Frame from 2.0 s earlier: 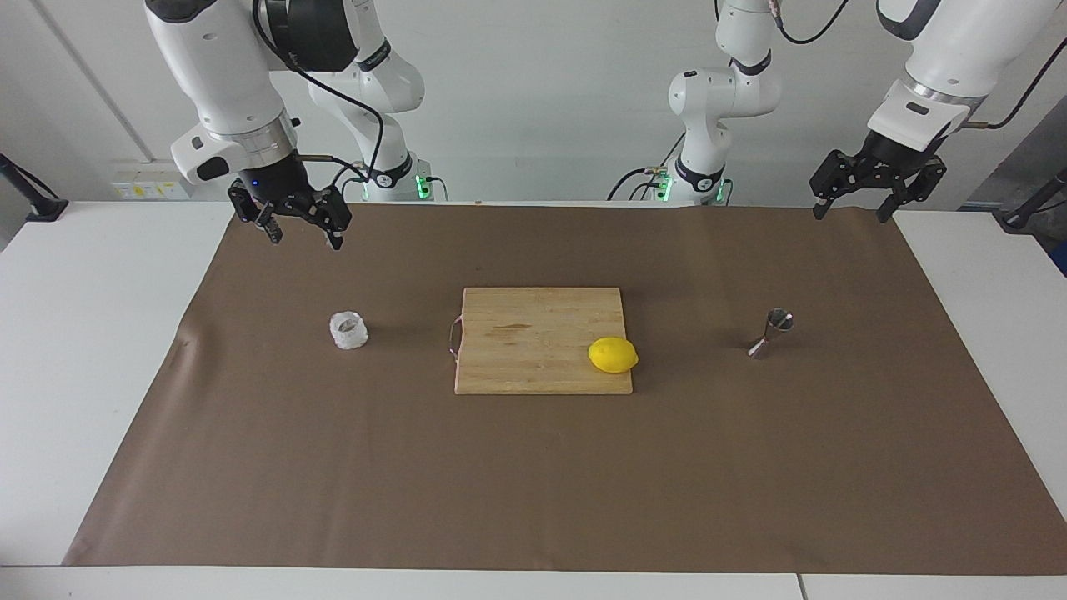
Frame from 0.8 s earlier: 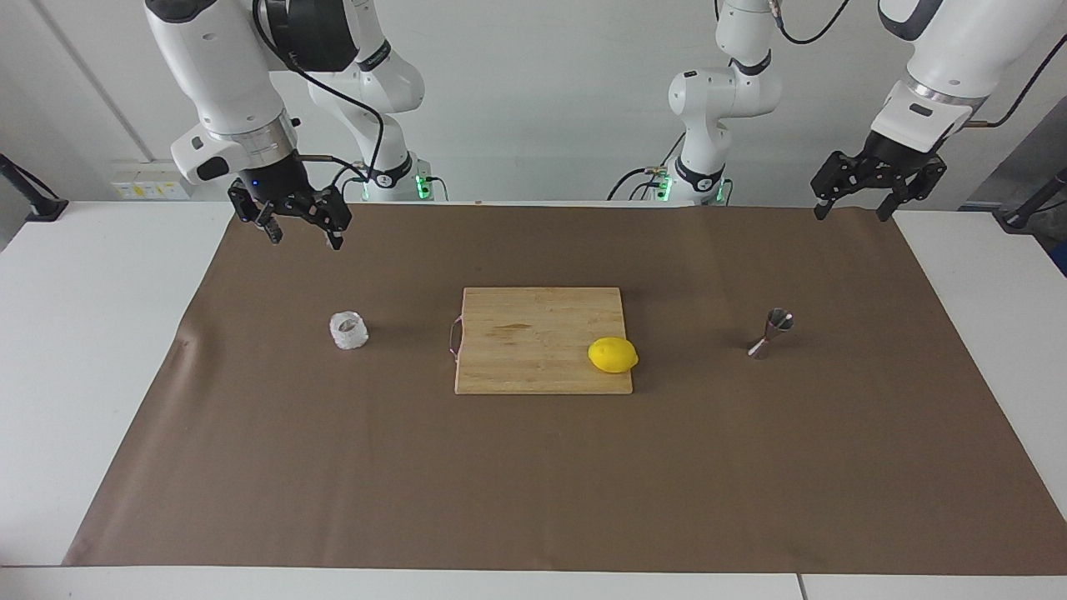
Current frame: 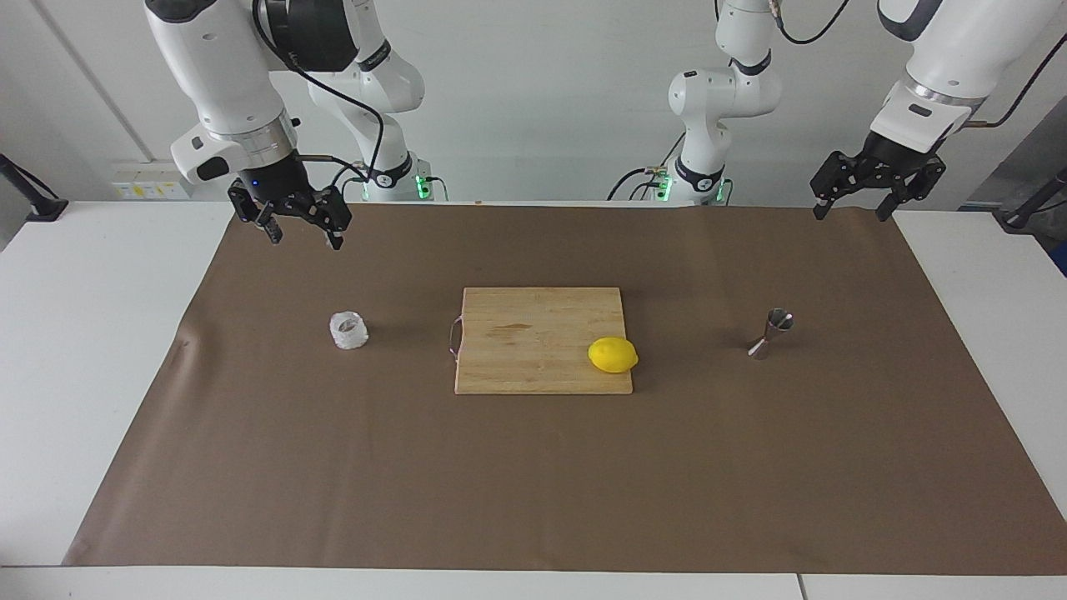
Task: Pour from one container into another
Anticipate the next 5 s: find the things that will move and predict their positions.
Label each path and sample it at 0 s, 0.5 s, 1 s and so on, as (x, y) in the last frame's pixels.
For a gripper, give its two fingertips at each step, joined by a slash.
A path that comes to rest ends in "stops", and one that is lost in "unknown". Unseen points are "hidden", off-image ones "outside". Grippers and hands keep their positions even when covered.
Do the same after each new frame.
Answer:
robot's left gripper: (823, 214)/(881, 215) (814, 211)/(871, 212) (828, 217)/(872, 215) (810, 254)/(823, 230) (798, 289)/(801, 257) (807, 311)/(800, 276) (820, 325)/(804, 289) (800, 341)/(785, 303) (788, 347)/(773, 309) stops

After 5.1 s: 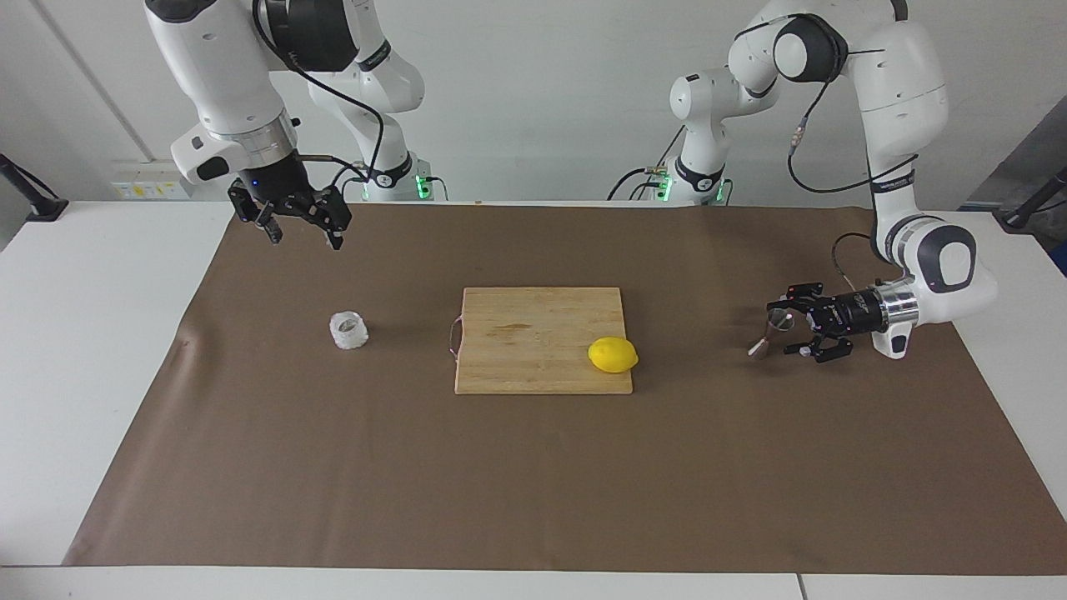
metal jigger: (770, 333) (770, 333) (770, 333) (771, 334) (771, 335) (772, 335) (746, 323) (690, 307) (628, 318) (567, 323) (539, 328)
robot's left gripper: (787, 350)/(770, 311) (784, 348)/(768, 311) (780, 346)/(767, 314) (780, 342)/(768, 314) (776, 338)/(768, 318) (775, 337)/(767, 318) (757, 325)/(750, 305) (694, 300)/(692, 282) (632, 317)/(629, 295) (559, 327)/(555, 305) (536, 329)/(528, 310)

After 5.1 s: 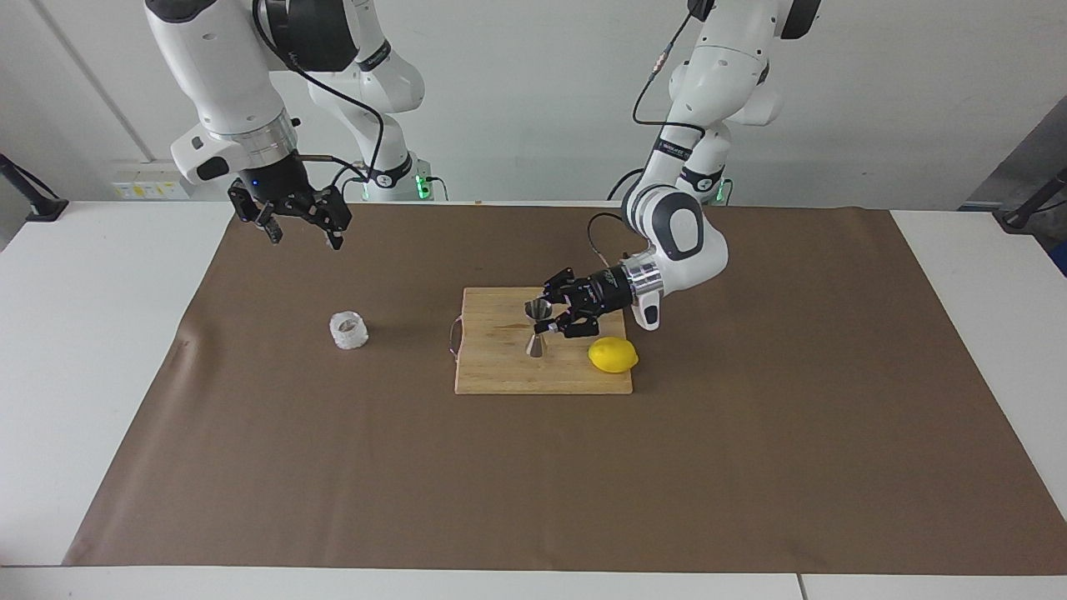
robot's left gripper: (536, 330)/(528, 311) (534, 334)/(525, 316) (532, 333)/(523, 316) (546, 341)/(528, 307) (562, 338)/(548, 307) (610, 322)/(609, 292) (655, 303)/(664, 277) (696, 303)/(716, 282) (728, 298)/(764, 288) (762, 262)/(812, 263) (766, 237)/(820, 245)
robot's right gripper: (281, 239)/(337, 244) (281, 239)/(337, 244) (281, 239)/(337, 244) (281, 239)/(337, 244) (281, 239)/(337, 244) (283, 236)/(339, 241) (288, 254)/(345, 247) (281, 283)/(329, 255) (290, 313)/(319, 274) (307, 331)/(322, 291) (326, 343)/(335, 304)

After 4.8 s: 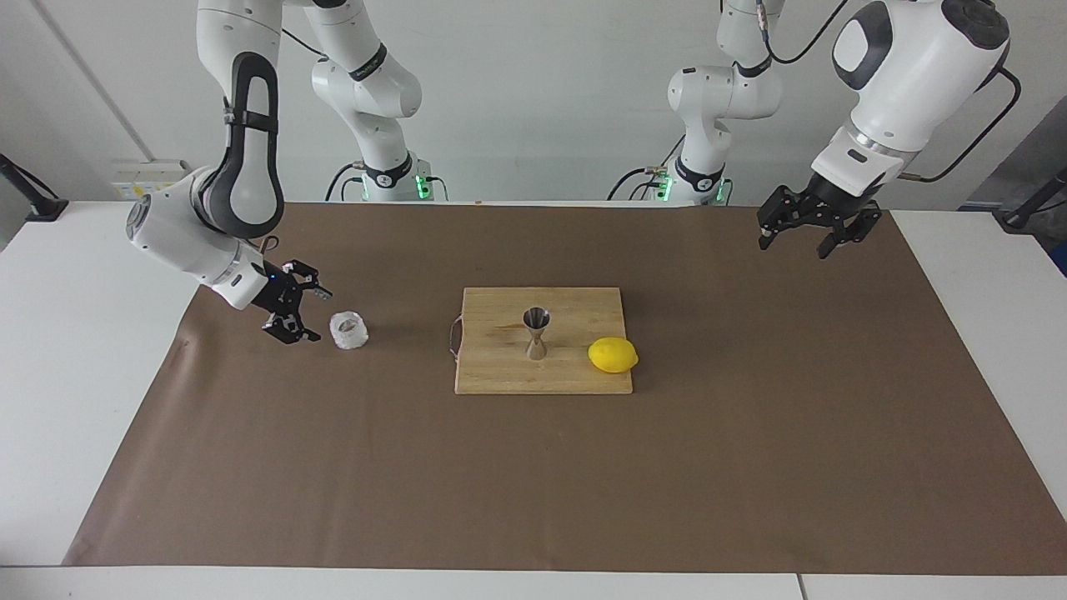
small clear glass: (348, 330) (348, 330) (348, 330) (348, 330) (348, 330) (350, 326) (362, 320) (405, 310) (459, 304) (499, 296) (508, 301)
robot's left gripper: (767, 245)/(821, 252) (779, 231)/(835, 237) (798, 233)/(854, 236) (786, 235)/(841, 238) (788, 218)/(843, 221) (787, 218)/(842, 220) (788, 218)/(843, 220) (797, 229)/(854, 231) stops
robot's right gripper: (320, 338)/(330, 299) (332, 348)/(340, 311) (342, 350)/(349, 312) (348, 350)/(354, 312) (356, 349)/(361, 316) (360, 344)/(362, 323) (368, 340)/(372, 318) (411, 330)/(416, 307) (466, 324)/(473, 301) (494, 320)/(502, 299) (501, 325)/(508, 306)

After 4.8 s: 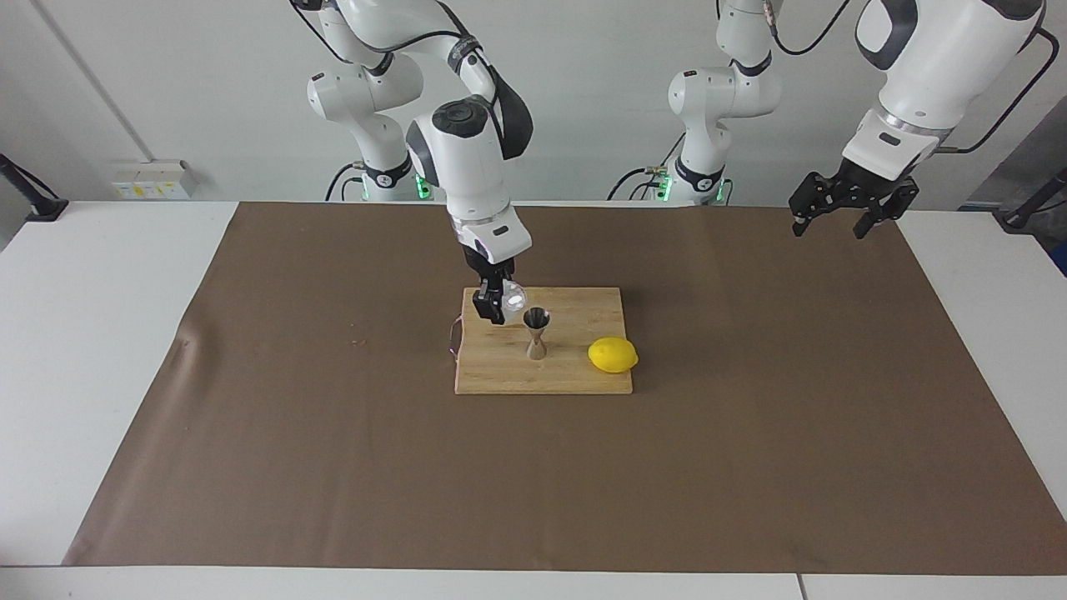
robot's right gripper: (500, 323)/(507, 303) (508, 326)/(513, 308) (508, 328)/(511, 311) (509, 333)/(510, 317) (514, 334)/(512, 319) (519, 332)/(516, 318) (519, 331)/(515, 318) (515, 330)/(511, 317) stops

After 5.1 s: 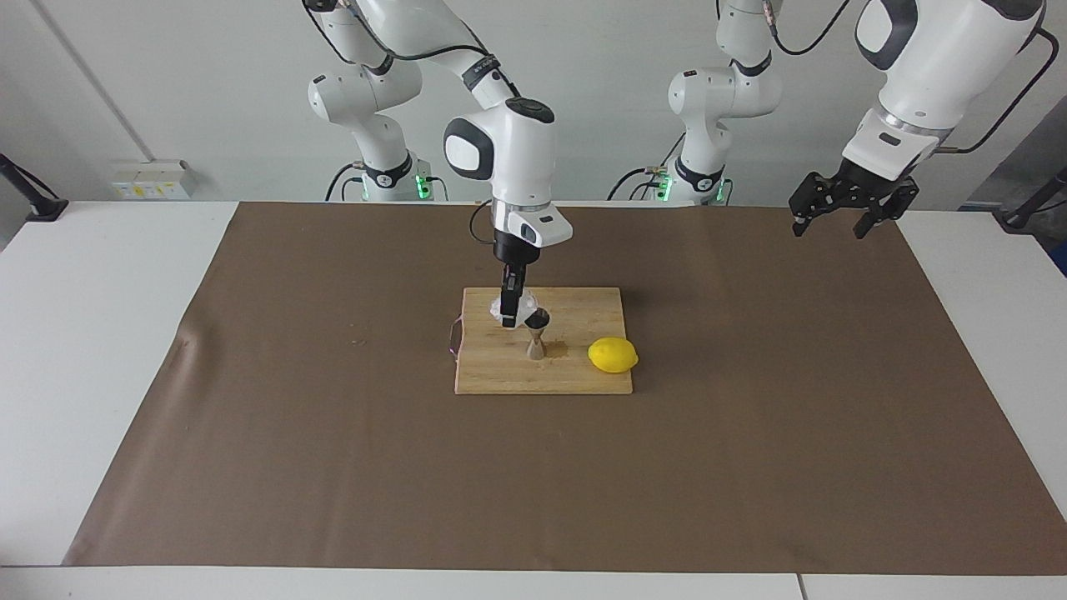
small clear glass: (514, 308) (496, 312) (463, 320) (401, 333) (339, 330) (323, 325) stops
robot's right gripper: (509, 326)/(513, 311) (495, 331)/(499, 313) (461, 342)/(467, 322) (396, 359)/(404, 337) (343, 351)/(352, 330) (329, 344)/(337, 324) (334, 347)/(341, 326) (320, 350)/(337, 313) (298, 328)/(323, 289) (266, 308)/(306, 272) (263, 273)/(321, 256)

